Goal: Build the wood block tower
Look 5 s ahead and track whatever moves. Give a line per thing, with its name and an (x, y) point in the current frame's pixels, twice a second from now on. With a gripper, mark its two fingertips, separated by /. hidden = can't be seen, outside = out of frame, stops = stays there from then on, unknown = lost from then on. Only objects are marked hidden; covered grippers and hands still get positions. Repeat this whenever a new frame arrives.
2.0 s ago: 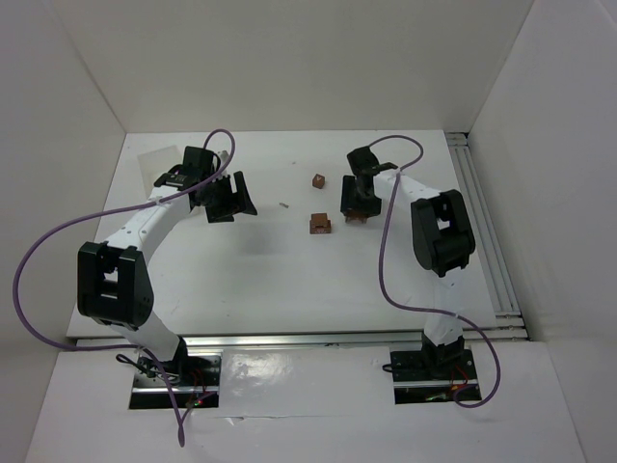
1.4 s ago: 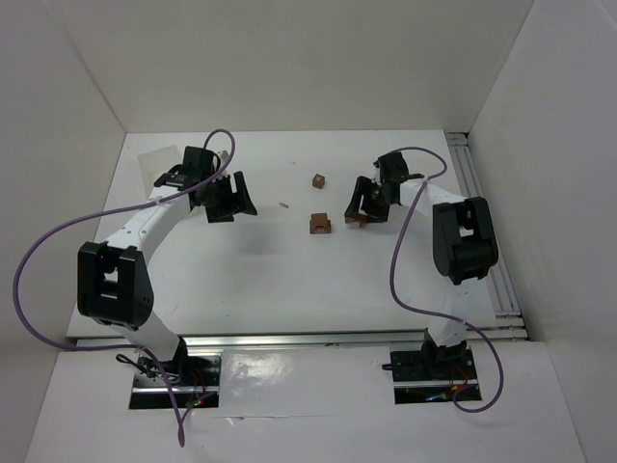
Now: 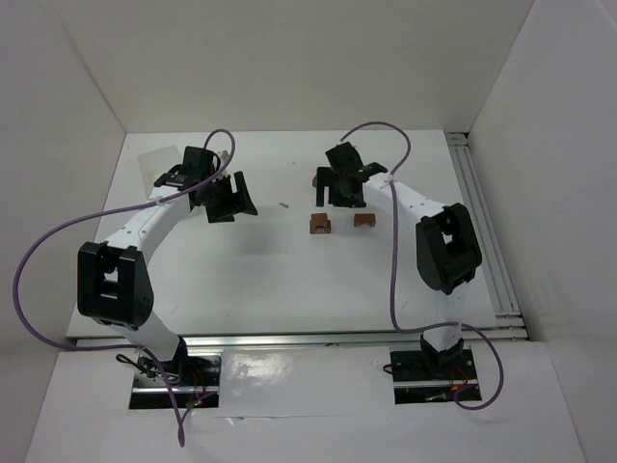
small brown wooden block: (319, 219) (319, 219) (319, 219) (351, 207) (365, 209) (365, 216) stops
robot's right gripper: (323, 203)/(351, 204) (305, 214)/(333, 213) (311, 218)/(327, 216) (330, 203)/(346, 203) (363, 207)/(379, 209) (360, 210)/(376, 211) (359, 212)/(376, 214) (353, 211)/(382, 214) (353, 218)/(382, 220) stops

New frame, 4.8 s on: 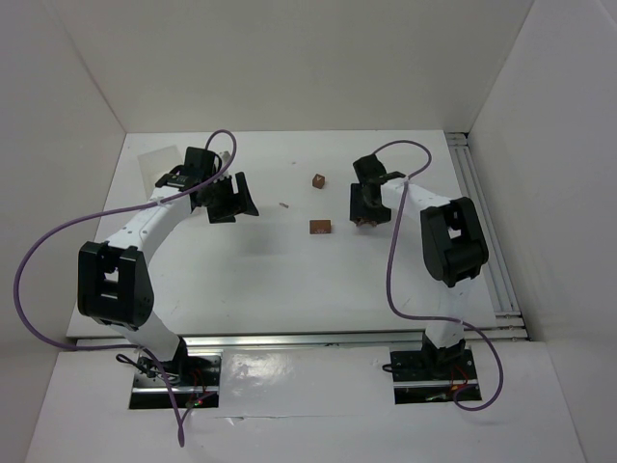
brown wooden arch block: (366, 220) (357, 213) (334, 212) (323, 214) (320, 219) stops
small brown wooden block: (366, 217) hidden hidden hidden (330, 289) (332, 310) stops
robot's left gripper: (234, 220)/(257, 212) (234, 220)/(257, 212) (220, 214)/(244, 206) (217, 213)/(242, 205) (216, 214)/(240, 205) (217, 214)/(241, 206) (218, 218)/(242, 209) stops
robot's right gripper: (357, 221)/(378, 221) (348, 214)/(369, 214) (324, 214)/(346, 214) (312, 210)/(334, 210) (311, 218)/(333, 218) (311, 219)/(333, 218) (311, 222)/(333, 221) (306, 222)/(336, 220) (307, 226)/(335, 219) (312, 228)/(335, 222) (313, 226)/(334, 221)

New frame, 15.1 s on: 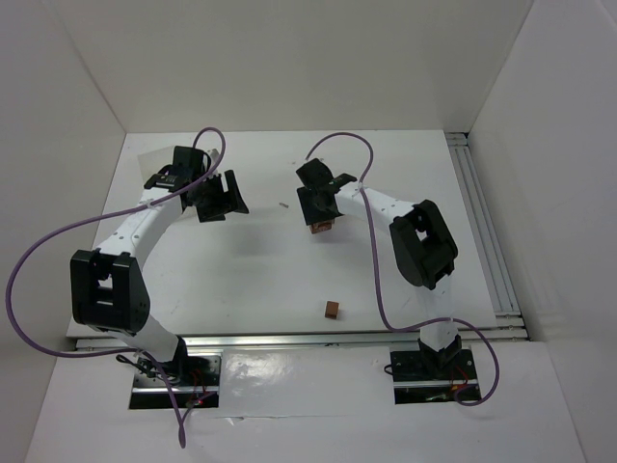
small brown wooden block: (332, 310) (332, 310) (332, 310) (332, 310) (332, 310) (332, 310) (332, 310) (332, 308) (339, 292) hidden hidden
robot's right gripper: (313, 220)/(334, 215) (311, 220)/(332, 215) (311, 220)/(332, 214) (311, 221)/(332, 215) (306, 218)/(334, 210) (313, 212)/(344, 204) (321, 303)/(350, 294) (323, 308)/(340, 305) (355, 260)/(367, 262) (385, 222)/(395, 228) (378, 226)/(386, 233)

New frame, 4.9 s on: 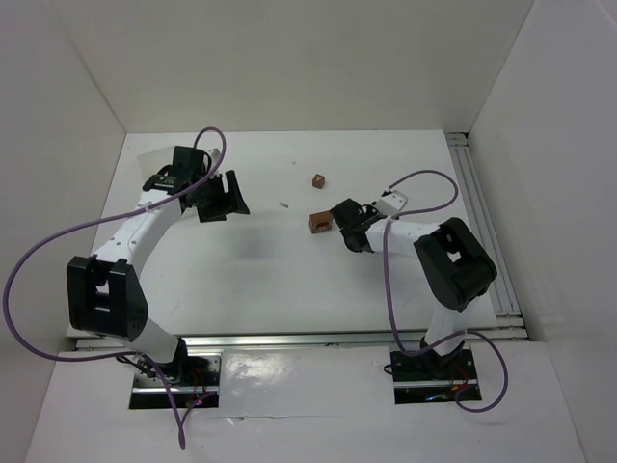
small brown wooden block: hidden hidden hidden (396, 238) (396, 238) (396, 238) (390, 230) (382, 226) stops
robot's right gripper: (379, 225)/(388, 232) (368, 232)/(389, 246) (376, 234)/(399, 246) (401, 230)/(426, 243) (391, 223)/(416, 242) (384, 225)/(404, 247) (380, 215)/(401, 235) (369, 209)/(393, 221) (374, 214)/(393, 223) stops

